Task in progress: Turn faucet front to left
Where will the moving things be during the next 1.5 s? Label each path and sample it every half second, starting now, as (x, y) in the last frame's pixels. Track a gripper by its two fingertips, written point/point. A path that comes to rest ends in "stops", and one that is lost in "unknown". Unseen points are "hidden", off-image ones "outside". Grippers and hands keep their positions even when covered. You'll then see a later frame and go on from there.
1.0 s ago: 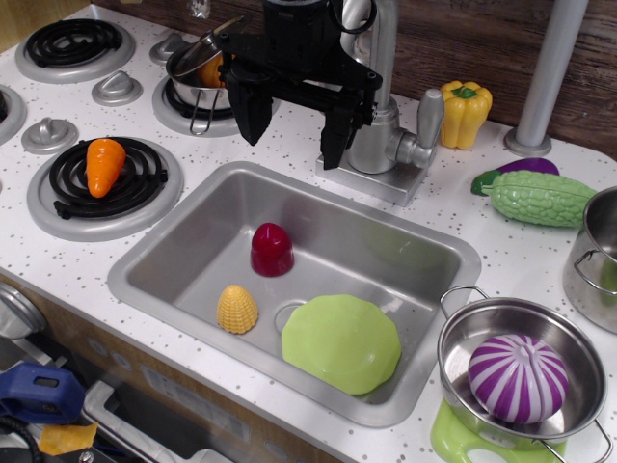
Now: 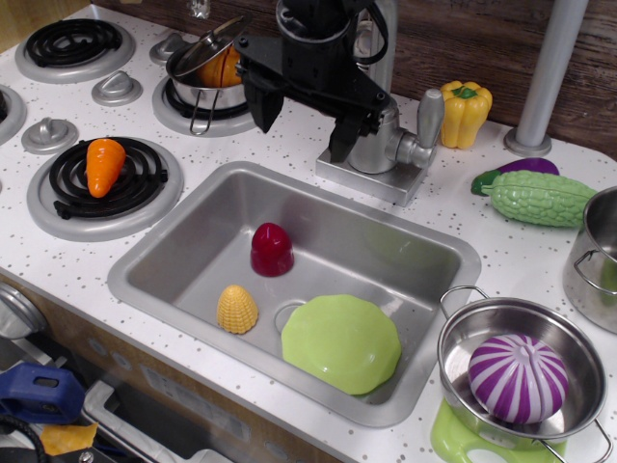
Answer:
grey faucet spout: (357, 41) (357, 41) (347, 34) (337, 27)
black robot gripper: (264, 132)/(336, 162) (271, 103)/(335, 130) (267, 91)/(304, 104) (256, 68)/(284, 82)

